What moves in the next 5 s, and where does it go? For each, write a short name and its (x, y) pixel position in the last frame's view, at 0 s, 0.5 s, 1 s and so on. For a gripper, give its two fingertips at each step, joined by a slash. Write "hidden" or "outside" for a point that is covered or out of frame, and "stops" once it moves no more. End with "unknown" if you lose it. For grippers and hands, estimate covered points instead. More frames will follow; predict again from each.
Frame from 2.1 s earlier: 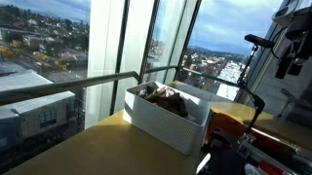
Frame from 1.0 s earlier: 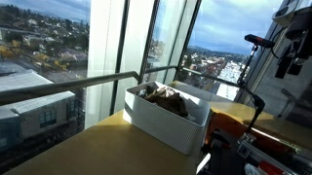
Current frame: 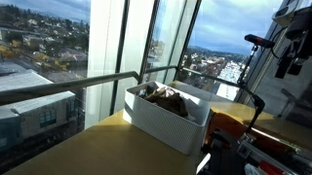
brown plush toy: (168, 103) (168, 103) (168, 103) (168, 103) (168, 103) (168, 103) (168, 104) (169, 106) (170, 108) (169, 105) (173, 83)
gripper: (279, 78)/(291, 75) (279, 78)/(291, 75) (261, 76)/(269, 75) (223, 66)/(224, 69) (195, 61)/(193, 67) (178, 74)/(174, 81) (174, 88)/(170, 96) (174, 101)/(170, 110) (173, 107)/(170, 115) (172, 105)/(170, 107) (174, 88)/(174, 88)

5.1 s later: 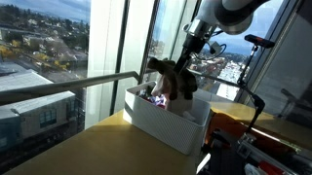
brown plush toy: (174, 77) (175, 38) (175, 27) (155, 80) (135, 133) (123, 164) (122, 166) stops
pale pink garment: (171, 94) (161, 71) (136, 73) (136, 107) (135, 141) (133, 159) stops
gripper: (176, 78)/(176, 78) (172, 30)/(172, 30) (151, 22)/(151, 22) (130, 111)/(130, 111) (134, 151)/(134, 151) (133, 123)/(130, 131) (157, 63)/(152, 69) (176, 75)/(172, 82) (174, 100)/(169, 107) (171, 113)/(165, 121) (171, 114)/(167, 118)

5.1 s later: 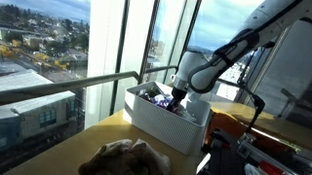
magenta cloth: (166, 113) (170, 105) (168, 78) (144, 34) (129, 7) hidden hidden (108, 91) (111, 112) (114, 135) (115, 153)
purple checkered garment: (163, 104) (164, 103) (166, 92) (160, 63) (150, 44) (137, 58) (132, 99) (127, 141) (126, 137) (125, 131) (124, 127)
small green soft item: (153, 92) (153, 91) hidden hidden (153, 96) (161, 98) (159, 100) (158, 101) stops
gripper: (172, 114)/(169, 116) (177, 99)/(177, 99) (181, 61)/(180, 61) outside outside outside outside (136, 39)/(136, 39) (144, 102)/(143, 103) (146, 112)/(145, 113) (143, 138)/(143, 139)

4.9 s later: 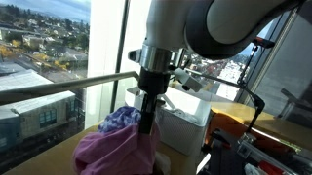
small green soft item: (157, 102) (157, 102) (156, 102) (156, 102) (156, 102) (156, 106) (155, 111) (153, 111) (152, 111) (148, 112) (146, 112)
gripper: (144, 129)/(144, 130) (141, 148)/(140, 152) (141, 106)/(140, 118) (159, 67)/(158, 73) (164, 88)/(161, 95) (162, 102)/(158, 109) (162, 106)/(157, 113) (163, 107)/(157, 114) (162, 112)/(155, 116) (156, 118)/(148, 120) (152, 117)/(148, 118)

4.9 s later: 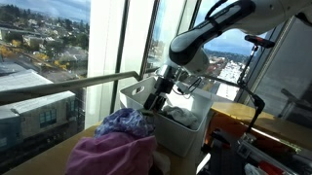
small green soft item: (146, 113) (150, 110) (151, 107) (152, 104) (153, 102) (153, 102) (153, 102) (153, 102) (153, 102) (153, 102) (153, 104)
dark navy garment: (168, 121) (168, 121) hidden hidden hidden hidden hidden hidden hidden hidden (167, 110)
light grey towel: (180, 118) (181, 119) (181, 119) (181, 119) (181, 119) (181, 119) (181, 119) (181, 119) (179, 120) (178, 118) (174, 109)
gripper: (152, 118)/(148, 119) (154, 113)/(154, 113) (155, 113)/(155, 113) (157, 97)/(157, 97) (160, 69)/(159, 69) (165, 89)/(162, 89) (180, 113)/(177, 117) (184, 120)/(182, 127) (185, 131)/(183, 139) (183, 134)/(182, 137) (175, 120)/(175, 120)

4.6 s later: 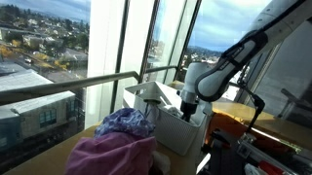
small green soft item: (153, 102) (153, 105) (135, 107) (116, 109) hidden hidden hidden hidden hidden hidden hidden
dark navy garment: hidden (167, 110) (153, 86) (139, 60) (128, 89) (118, 122) (107, 155) (111, 151) stops
light grey towel: (178, 118) (173, 106) (165, 70) (157, 32) (148, 63) (140, 100) (132, 136) (128, 133) (126, 131) (125, 129) (125, 128)
gripper: (182, 133)/(181, 136) (174, 114)/(174, 114) (169, 75)/(169, 75) (159, 35)/(159, 35) (154, 43)/(154, 43) (148, 88)/(148, 88) (142, 158)/(142, 158) (142, 156)/(141, 159) (142, 123)/(142, 131) (140, 74)/(145, 82) (130, 90)/(135, 104)

